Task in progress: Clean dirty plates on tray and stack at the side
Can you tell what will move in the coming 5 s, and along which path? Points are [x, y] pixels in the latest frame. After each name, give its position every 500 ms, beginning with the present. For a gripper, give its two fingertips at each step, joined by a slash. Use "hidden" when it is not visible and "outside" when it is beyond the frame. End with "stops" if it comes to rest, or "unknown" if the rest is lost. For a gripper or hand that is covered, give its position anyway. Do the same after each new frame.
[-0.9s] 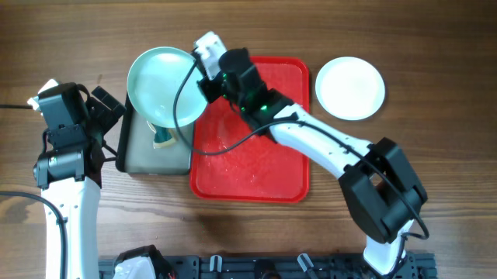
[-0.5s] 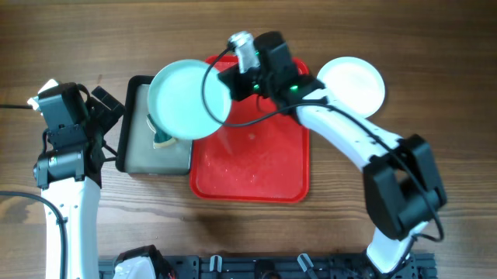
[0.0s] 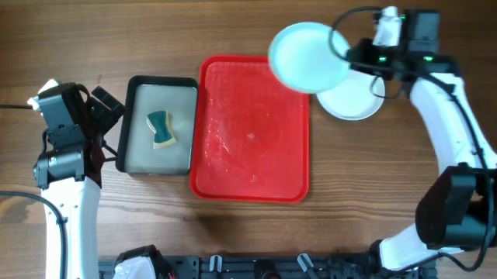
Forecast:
light blue plate: [309, 57] [329, 67] [343, 75] [345, 79] [348, 84] stops
robot's right gripper: [349, 53]/[349, 53] [384, 62]/[384, 62] [392, 76]/[392, 76] [376, 86]/[396, 95] [316, 83]/[344, 93] [315, 73]/[342, 86] [314, 71]/[341, 85] [293, 46]/[329, 45] [360, 95]/[407, 82] [355, 139]/[397, 130] [351, 146]/[391, 139]

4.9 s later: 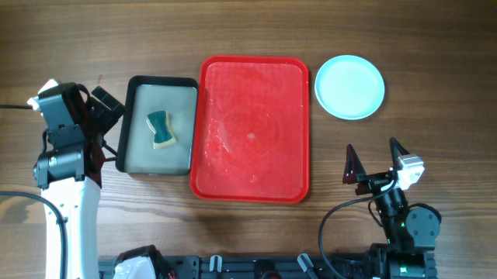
robot's left gripper: [75, 127]/[106, 97] [75, 127]/[106, 97] [75, 127]/[106, 97] [75, 127]/[106, 97] [53, 127]/[86, 93] [44, 177]/[81, 145] [72, 192]/[108, 168] [30, 172]/[89, 194] [77, 156]/[127, 173] [120, 151]/[151, 141] [117, 151]/[157, 145]

